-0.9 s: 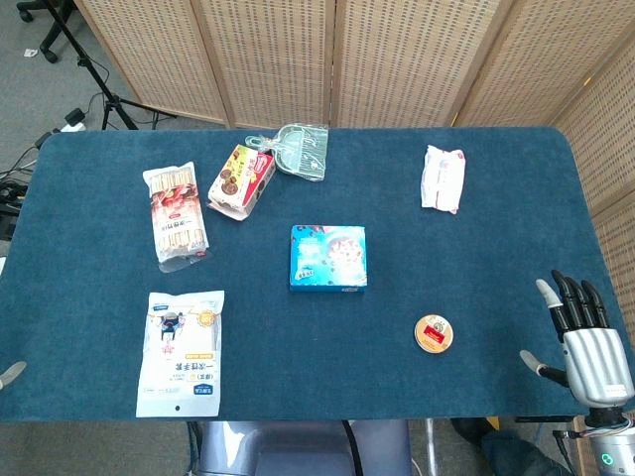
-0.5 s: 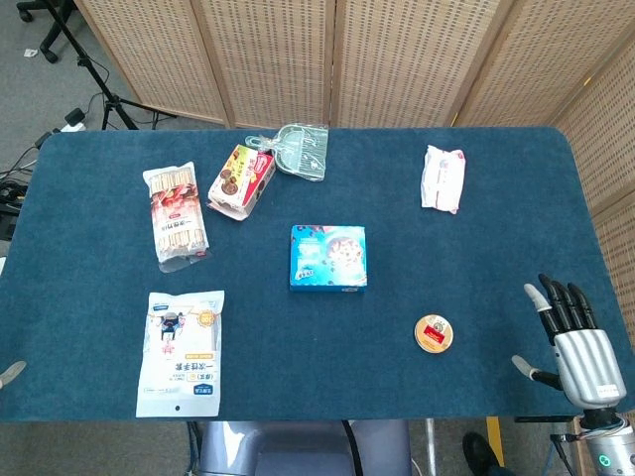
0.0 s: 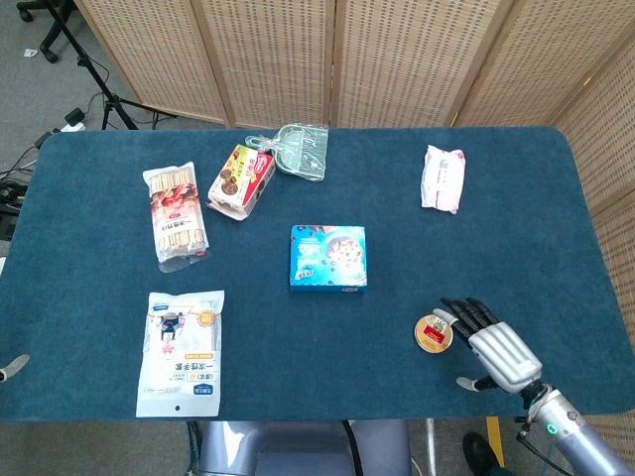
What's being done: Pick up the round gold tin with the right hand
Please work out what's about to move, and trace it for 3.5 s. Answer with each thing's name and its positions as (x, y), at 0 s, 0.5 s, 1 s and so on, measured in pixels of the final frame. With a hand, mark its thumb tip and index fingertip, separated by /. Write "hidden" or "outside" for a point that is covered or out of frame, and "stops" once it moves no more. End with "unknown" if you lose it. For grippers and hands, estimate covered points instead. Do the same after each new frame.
round gold tin: (434, 334) (434, 334) (435, 332) (418, 291) (382, 211) (345, 199) (332, 212) (329, 215)
left robot hand: (29, 356)/(0, 280) (30, 353)/(0, 277) (31, 354)/(0, 276) (33, 350)/(2, 273) (39, 339)/(8, 264) (37, 332)/(4, 258) stops
right robot hand: (458, 380)/(435, 310) (443, 370)/(415, 309) (438, 354)/(422, 311) (418, 313)/(405, 270) (379, 234)/(375, 190) (343, 218)/(341, 174) (334, 218)/(328, 164) (326, 208)/(323, 146)

